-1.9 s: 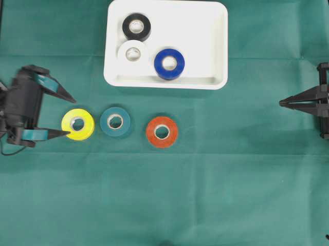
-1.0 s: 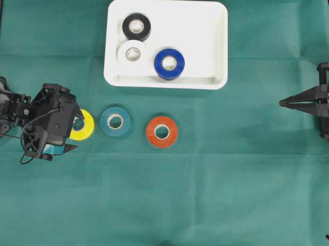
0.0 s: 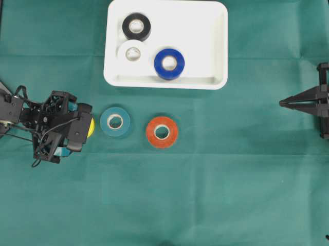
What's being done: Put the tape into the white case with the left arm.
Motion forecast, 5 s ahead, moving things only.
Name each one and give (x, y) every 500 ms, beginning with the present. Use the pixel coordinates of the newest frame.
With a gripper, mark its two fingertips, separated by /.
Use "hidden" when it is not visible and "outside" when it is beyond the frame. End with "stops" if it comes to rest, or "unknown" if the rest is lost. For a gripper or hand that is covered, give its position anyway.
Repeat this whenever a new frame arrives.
yellow tape roll: (78, 125) (79, 125) (86, 130) (88, 127) (89, 117) (83, 72) (85, 46) (113, 31) (138, 26) (151, 29) (165, 32)
left gripper: (87, 112)/(79, 147) (86, 114)/(80, 141) (92, 118)/(85, 147) (94, 114)/(88, 143) (94, 103)/(91, 133) (83, 58)/(90, 85) (83, 32)/(94, 58) (110, 17)/(121, 44) (136, 11)/(146, 36) (150, 12)/(160, 35) (164, 14)/(173, 34)

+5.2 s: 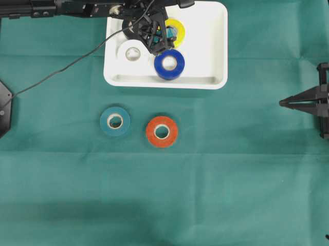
left gripper: (170, 14)/(178, 34) (143, 15)/(152, 44) (109, 26)/(119, 56) (86, 42)/(96, 73) (84, 63)/(88, 94) (82, 85)/(81, 116) (86, 92)/(84, 123) (90, 99)/(86, 131) (96, 105)/(91, 137) (107, 107)/(101, 140) (119, 108)/(112, 142)

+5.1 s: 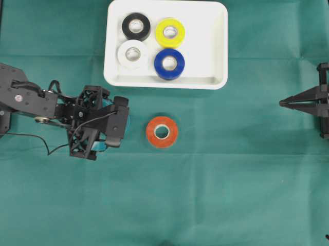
teal tape roll: (115, 121) (115, 121) (115, 121) (117, 124) (119, 126) (138, 113) (169, 97) (190, 77) (195, 50) (196, 51) (199, 60)
left gripper: (121, 109)/(114, 143) (122, 110)/(115, 141) (123, 110)/(117, 139) (121, 112)/(115, 140) (119, 113)/(113, 141) (136, 99)/(131, 128) (168, 83)/(165, 111) (190, 62)/(189, 92) (193, 35)/(195, 65) (194, 36)/(196, 66) (197, 41)/(199, 76)

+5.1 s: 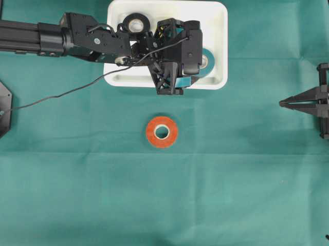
left gripper: (198, 43)/(199, 78) (166, 50)/(168, 82) (124, 59)/(125, 88) (99, 69)/(99, 98) (86, 91)/(83, 119) (80, 101)/(75, 128) (98, 104)/(94, 132) (131, 107)/(126, 135) (149, 111)/(144, 138) (162, 114)/(156, 142) (163, 117)/(156, 149)

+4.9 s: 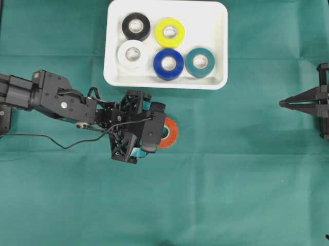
red tape roll: (162, 132) (163, 132) (164, 132) (162, 132) (160, 134) (167, 126) (184, 77) (194, 40) (195, 41) stops
left gripper: (163, 116)/(156, 148) (165, 118)/(157, 152) (166, 120)/(157, 153) (164, 121)/(157, 147) (163, 122)/(155, 149) (168, 112)/(162, 141) (184, 63)/(182, 92) (192, 25)/(195, 54) (194, 23)/(198, 54) (197, 21)/(200, 54) (192, 25)/(195, 58)

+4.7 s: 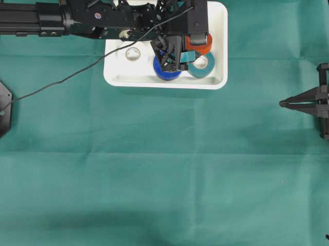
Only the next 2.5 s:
left gripper: (197, 20)/(202, 54) (188, 28)/(191, 60) (147, 37)/(150, 68) (114, 46)/(116, 74) (106, 60)/(106, 89) (101, 68)/(100, 97)

